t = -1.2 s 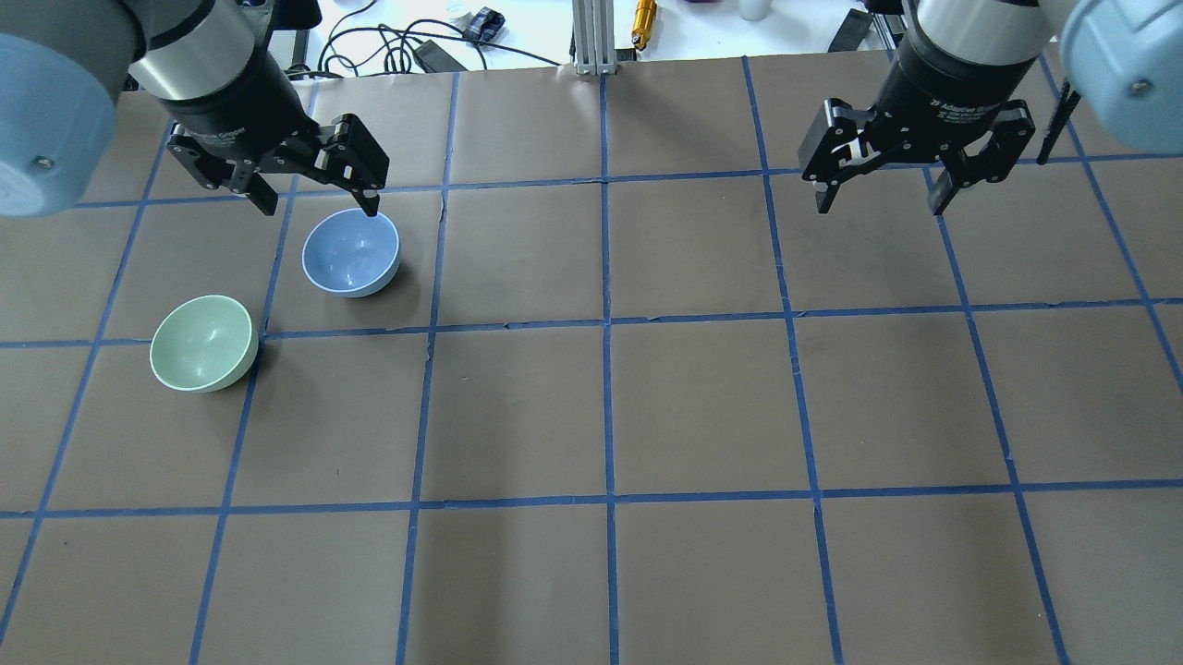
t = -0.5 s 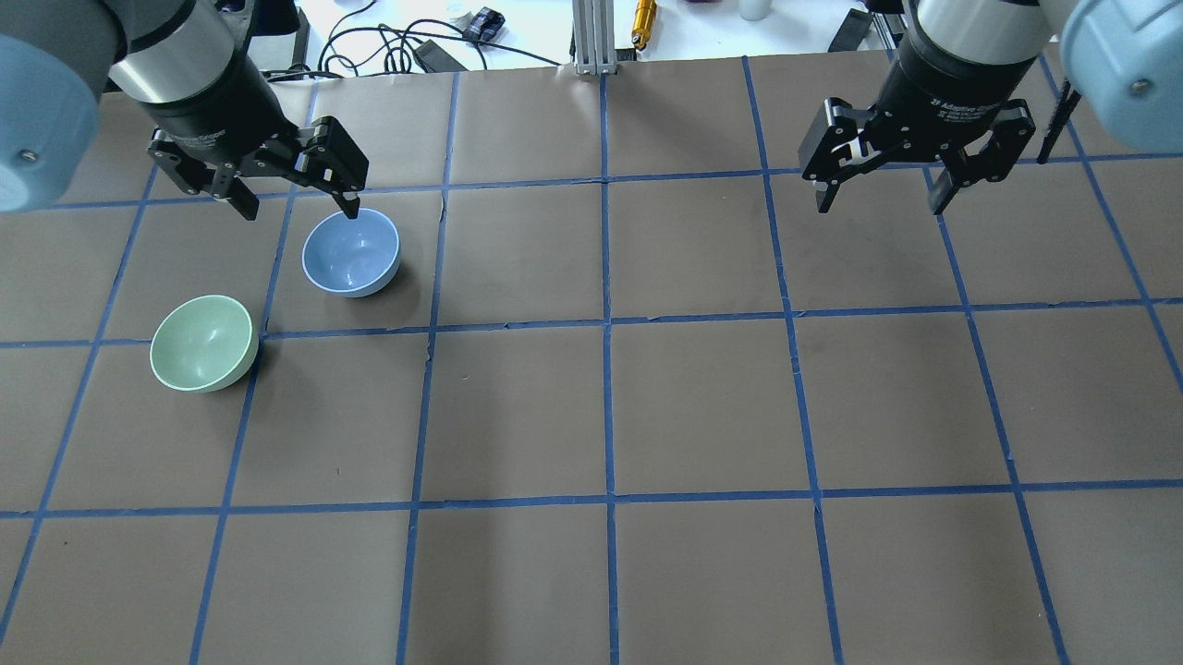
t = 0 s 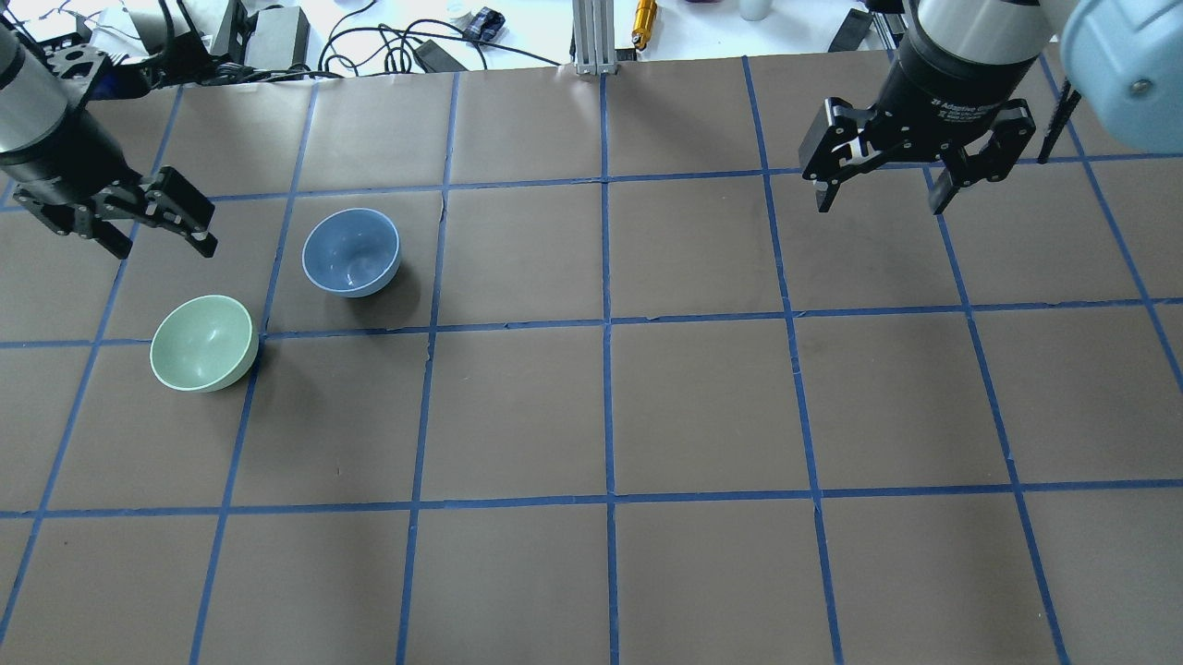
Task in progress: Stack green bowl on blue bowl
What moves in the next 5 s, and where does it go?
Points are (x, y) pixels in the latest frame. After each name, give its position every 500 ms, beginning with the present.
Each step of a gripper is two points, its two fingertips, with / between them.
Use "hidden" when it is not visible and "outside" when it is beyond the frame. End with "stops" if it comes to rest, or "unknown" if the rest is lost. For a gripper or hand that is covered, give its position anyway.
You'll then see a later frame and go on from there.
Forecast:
green bowl: (203, 344) (203, 344) (203, 344) (203, 344) (197, 328) (188, 307) (179, 286) (235, 236) (288, 231) (309, 235) (324, 238)
robot's left gripper: (134, 252)/(214, 250) (83, 288)/(153, 285) (85, 313)/(147, 310) (121, 344)/(179, 343) (152, 356)/(181, 356) (161, 350)/(164, 350) (141, 294)/(144, 294) (192, 245)/(195, 245) (254, 243)/(257, 243) (276, 248)/(279, 248) (284, 249)/(287, 249)

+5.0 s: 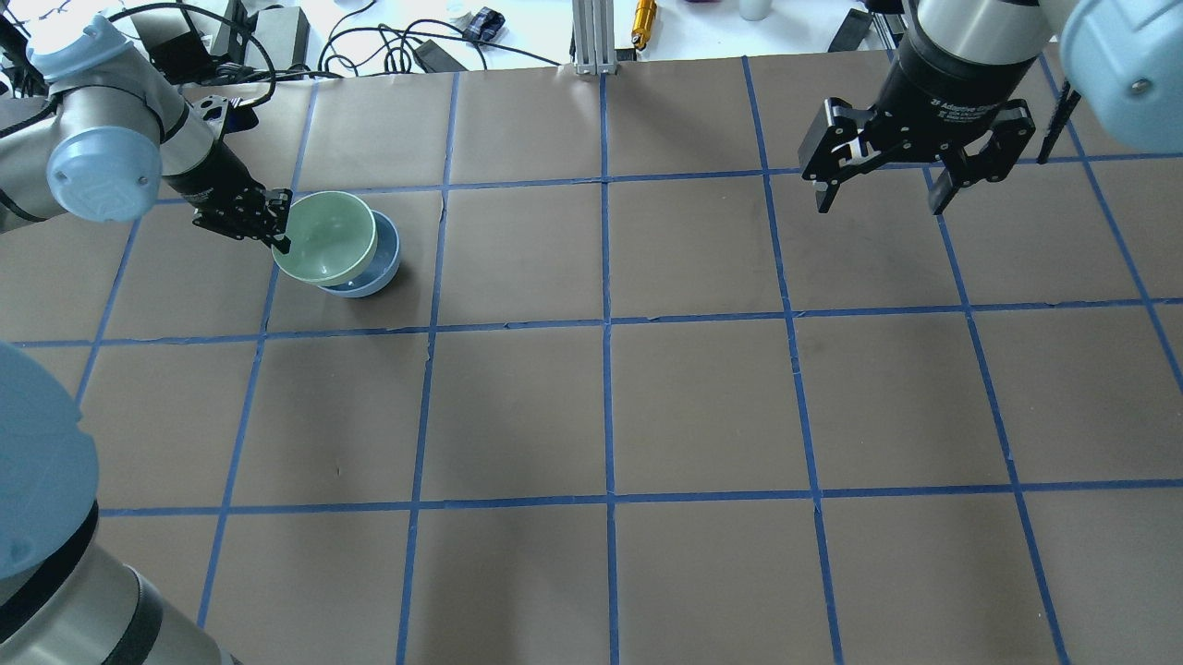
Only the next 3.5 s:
robot's left gripper: (284, 249)/(287, 248) (287, 245)/(290, 244) (297, 245)/(301, 244) (280, 246)/(315, 239) (275, 197)/(334, 193) (296, 175)/(377, 167) (275, 191)/(375, 181) (265, 202)/(366, 193)

